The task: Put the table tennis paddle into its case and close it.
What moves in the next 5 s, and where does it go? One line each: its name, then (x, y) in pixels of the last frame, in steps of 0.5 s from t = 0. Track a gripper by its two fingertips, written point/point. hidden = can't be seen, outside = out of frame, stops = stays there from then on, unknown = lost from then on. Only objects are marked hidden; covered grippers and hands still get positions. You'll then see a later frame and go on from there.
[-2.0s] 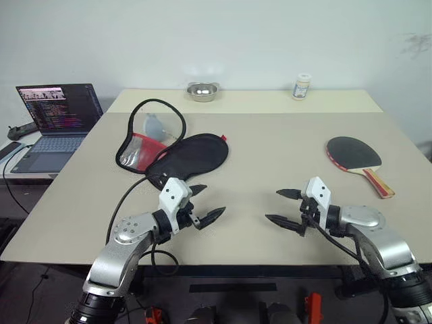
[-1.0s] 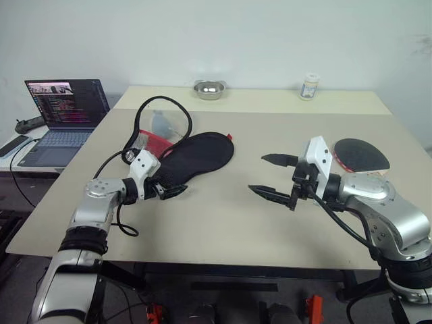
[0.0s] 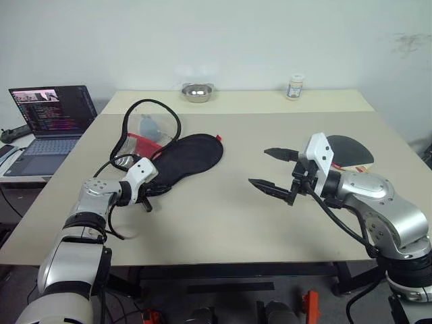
table tennis paddle: (350, 159) (360, 161) (362, 161) (362, 161) (358, 161) (356, 159) (352, 157) stops
black and red paddle case: (167, 146) (181, 146) (225, 153) (229, 156) (227, 155) (225, 154) (221, 153) (224, 158) (235, 161) (238, 164) (240, 164)
blue-gray plush zipper charm: (151, 128) (163, 127) (201, 133) (205, 134) (202, 134) (198, 134) (195, 134) (194, 135) (199, 139) stops
left gripper: (171, 187)/(168, 183) (191, 186)/(187, 182) (246, 190)/(243, 186) (252, 193)/(240, 176) (213, 180)/(205, 159) (203, 181)/(195, 160) (196, 184)/(188, 165) (201, 181)/(193, 161) (206, 180)/(199, 160) (208, 178)/(201, 158) (213, 179)/(205, 158)
right gripper: (248, 179)/(263, 151) (254, 177)/(270, 150) (269, 186)/(283, 159) (270, 184)/(286, 158) (253, 186)/(271, 172) (244, 189)/(260, 175) (231, 188)/(242, 178) (254, 187)/(257, 182) (275, 178)/(278, 175) (278, 175)/(284, 171) (293, 161)/(312, 151)

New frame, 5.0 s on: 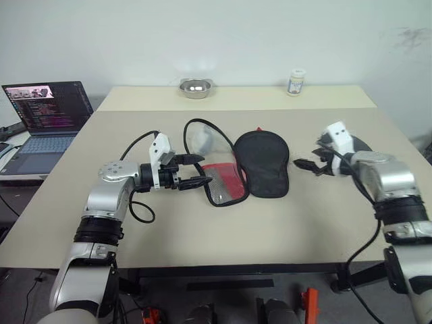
table tennis paddle: (350, 156) (350, 156) (348, 156) (344, 155) (333, 157) (324, 178) (318, 177) (292, 163) (267, 148) (258, 151) (253, 153)
black and red paddle case: (240, 164) (238, 164) (236, 164) (234, 164) (230, 165) (235, 164) (236, 164) (237, 164) (238, 163) (236, 163) (234, 163)
blue-gray plush zipper charm: (203, 140) (201, 140) (199, 140) (196, 140) (192, 141) (198, 140) (200, 140) (201, 140) (201, 139) (199, 139) (197, 140)
left gripper: (213, 179)/(205, 158) (234, 184)/(228, 161) (240, 180)/(234, 157) (238, 178)/(232, 155) (232, 180)/(225, 157) (232, 182)/(227, 158) (230, 182)/(225, 159) (224, 180)/(218, 157) (219, 177)/(212, 155) (217, 177)/(210, 155) (216, 178)/(208, 156)
right gripper: (293, 161)/(312, 151) (346, 171)/(363, 151) (347, 175)/(357, 155) (348, 173)/(352, 155) (342, 174)/(346, 167) (336, 198)/(343, 191) (321, 193)/(333, 185) (296, 181)/(306, 174) (271, 169)/(279, 164) (261, 170)/(270, 166) (255, 172)/(264, 168)

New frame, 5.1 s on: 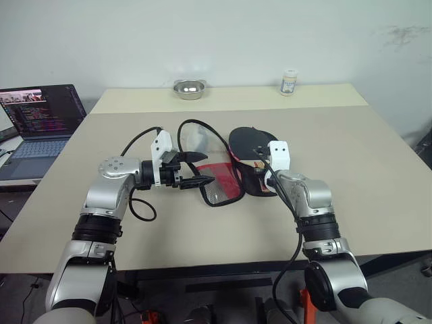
table tennis paddle: (252, 153) (256, 156) (255, 158) (257, 158) (260, 158) (263, 159) (259, 158) (258, 158) (256, 158) (252, 157) (220, 177)
black and red paddle case: (234, 163) (234, 163) (234, 163) (241, 163) (251, 163) (261, 163) (259, 162) (257, 162) (255, 162) (253, 162) (220, 183)
left gripper: (215, 178)/(208, 157) (215, 177)/(208, 156) (215, 177)/(208, 155) (234, 160)/(228, 144) (257, 139)/(253, 129) (279, 117)/(277, 115) (254, 133)/(252, 131) (230, 143)/(228, 141) (210, 153)/(208, 150) (203, 163)/(201, 160) (196, 184)/(195, 180)
right gripper: (254, 173)/(263, 169) (255, 173)/(265, 169) (242, 169)/(260, 161) (255, 170)/(274, 152) (277, 178)/(293, 156) (298, 185)/(313, 160) (291, 177)/(304, 160) (278, 173)/(287, 164) (268, 170)/(273, 167) (265, 172)/(269, 169) (227, 194)/(229, 190)

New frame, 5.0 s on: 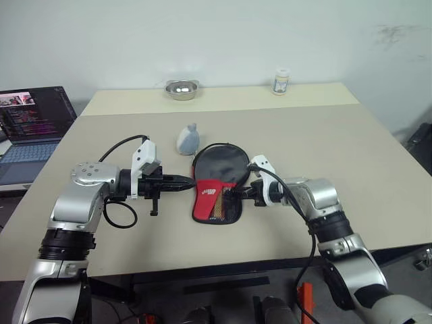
table tennis paddle: (220, 177) (229, 192) (243, 203) stops
black and red paddle case: (220, 183) (229, 199) (242, 211) stops
blue-gray plush zipper charm: (188, 140) (194, 151) (200, 163) (200, 163) (200, 163) (200, 163) (200, 163) (199, 162) (202, 162) (219, 148) (256, 143)
left gripper: (196, 184)/(195, 180) (196, 190)/(194, 186) (196, 194)/(194, 192) (198, 196)/(196, 193) (196, 191)/(194, 186) (198, 176)/(190, 166) (204, 162)/(188, 146) (205, 172)/(192, 156) (204, 167)/(200, 162) (222, 152)/(219, 148) (258, 148)/(256, 144)
right gripper: (227, 194)/(229, 190) (237, 209)/(239, 206) (251, 222)/(253, 219) (253, 222)/(255, 219) (252, 216)/(264, 199) (224, 207)/(238, 186) (218, 215)/(231, 195) (218, 209)/(233, 189) (223, 206)/(237, 189) (223, 213)/(237, 194) (224, 220)/(237, 199)

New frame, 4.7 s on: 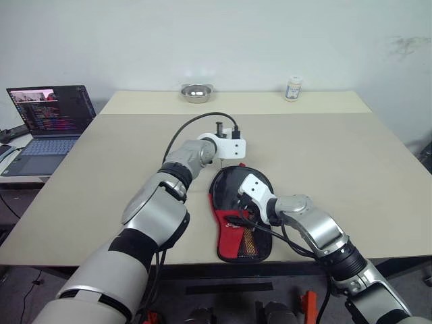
blue-gray plush zipper charm: (227, 139) (275, 146) (282, 158) (284, 164) (281, 159) (283, 157) (284, 157) (283, 157) (283, 155) (296, 174) (304, 213)
left gripper: (231, 144)/(228, 140) (277, 151)/(275, 146) (281, 164)/(281, 159) (287, 165)/(283, 156) (273, 144)/(261, 123) (247, 166)/(239, 141) (245, 200)/(241, 174) (247, 207)/(243, 180) (248, 209)/(243, 182) (250, 211)/(245, 184) (253, 211)/(247, 185)
right gripper: (223, 217)/(236, 196) (225, 221)/(237, 200) (223, 221)/(236, 200) (221, 221)/(234, 200) (220, 217)/(233, 197) (253, 191)/(270, 172) (278, 165)/(296, 148) (278, 159)/(290, 143) (280, 157)/(286, 147) (296, 176)/(299, 170) (307, 217)/(310, 211)

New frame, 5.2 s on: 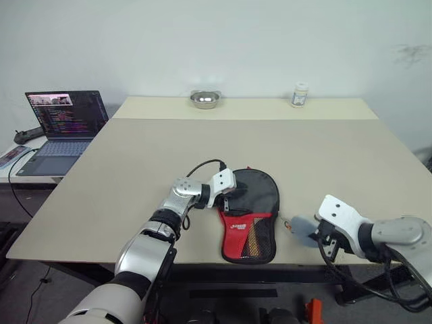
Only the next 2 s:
table tennis paddle: (249, 207) (257, 209) stops
blue-gray plush zipper charm: (304, 230) (304, 260) (303, 294) (279, 296) (265, 292)
left gripper: (253, 211)/(248, 186) (257, 211)/(252, 185) (265, 211)/(259, 188) (269, 212)/(261, 189) (257, 211)/(251, 185)
right gripper: (308, 236)/(311, 229) (305, 269)/(309, 262) (301, 304)/(306, 296) (285, 318)/(290, 288) (284, 217)/(299, 193)

